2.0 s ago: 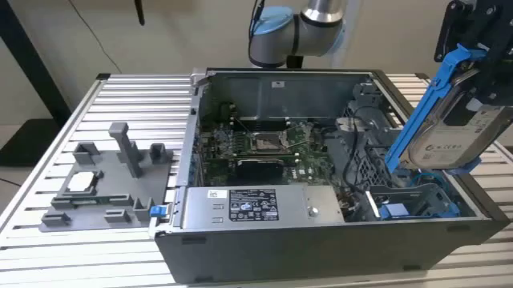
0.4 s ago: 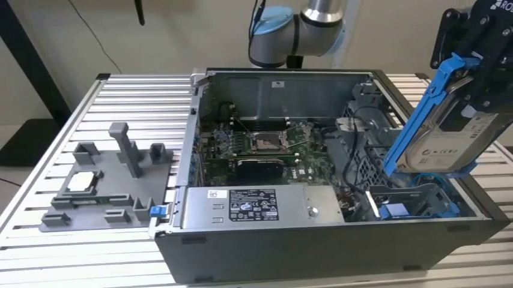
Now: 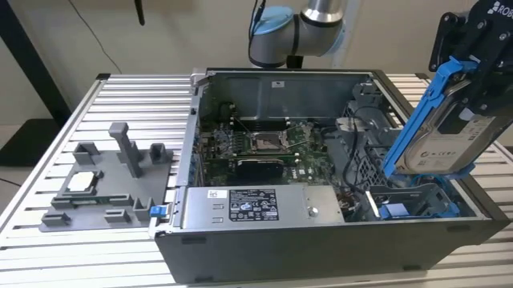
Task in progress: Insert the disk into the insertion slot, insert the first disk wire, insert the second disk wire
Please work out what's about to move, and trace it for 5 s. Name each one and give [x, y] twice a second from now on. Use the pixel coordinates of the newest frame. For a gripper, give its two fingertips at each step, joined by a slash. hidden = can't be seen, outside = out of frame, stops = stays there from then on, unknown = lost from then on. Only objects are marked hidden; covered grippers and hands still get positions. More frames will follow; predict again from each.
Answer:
hard disk in blue caddy: [454, 125] [453, 127] [452, 128] [451, 128] [448, 131] [446, 135] [443, 139] [442, 140] [441, 141] [439, 144] [437, 146]
gripper: [439, 124]/[439, 124] [438, 126]/[438, 126] [438, 126]/[438, 126] [437, 127]/[437, 127] [435, 130]/[435, 130] [433, 134]/[433, 134] [431, 137]/[431, 137] [430, 138]/[430, 138] [430, 138]/[430, 138] [429, 139]/[429, 139] [427, 143]/[427, 143]

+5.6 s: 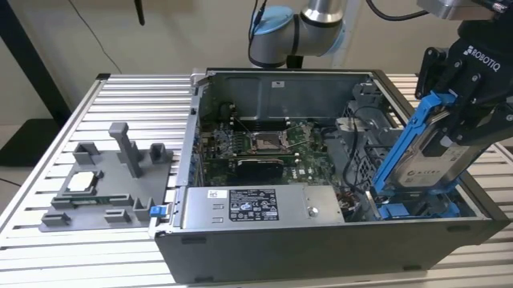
hard disk in blue caddy: [434, 149] [431, 152] [428, 156] [425, 159] [423, 163] [420, 167] [416, 172] [412, 182] [407, 194] [405, 202] [405, 202]
gripper: [424, 147]/[424, 147] [425, 151]/[425, 151] [423, 156]/[423, 156] [421, 159]/[421, 159] [419, 163]/[419, 163] [416, 168]/[416, 168] [413, 173]/[413, 173] [411, 175]/[411, 175] [401, 145]/[435, 196] [403, 142]/[438, 193] [403, 136]/[437, 185]

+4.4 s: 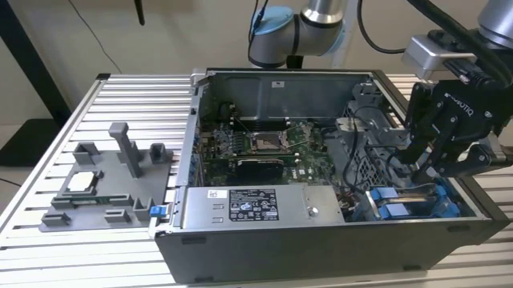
gripper: [402, 143]/[436, 194] [404, 137]/[439, 187] [398, 129]/[431, 176] [396, 126]/[428, 172] [395, 124]/[425, 169] [394, 122]/[423, 167] [402, 149]/[402, 149] [402, 150]/[402, 150] [402, 150]/[402, 150] [406, 152]/[406, 152] [409, 155]/[409, 155]

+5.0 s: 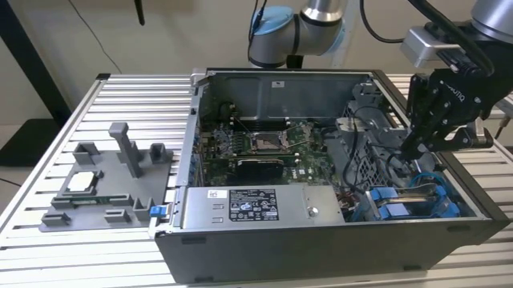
gripper: [409, 155]/[409, 155] [409, 155]/[409, 155] [410, 157]/[410, 157] [411, 158]/[411, 158] [413, 160]/[413, 160] [415, 161]/[415, 161] [415, 161]/[415, 161] [415, 161]/[415, 161] [415, 162]/[415, 162] [416, 165]/[416, 165] [420, 170]/[420, 170]

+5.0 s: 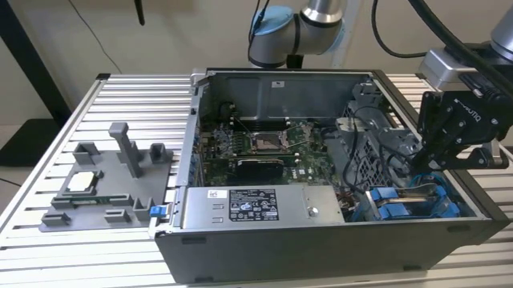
gripper: [420, 170]/[420, 170] [422, 173]/[422, 173] [422, 173]/[422, 173] [422, 176]/[422, 176] [423, 180]/[423, 180] [424, 181]/[424, 181] [425, 181]/[425, 181] [426, 183]/[426, 183] stops

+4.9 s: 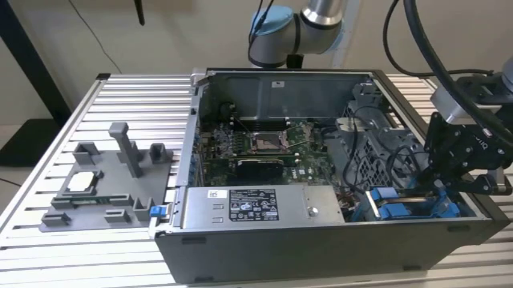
gripper: [426, 186]/[426, 186] [425, 187]/[425, 187] [423, 190]/[423, 190] [422, 179]/[431, 194] [423, 150]/[454, 202] [427, 143]/[459, 195] [427, 143]/[459, 195] [427, 141]/[459, 193] [426, 138]/[458, 188] [425, 135]/[456, 184] [427, 134]/[458, 182]

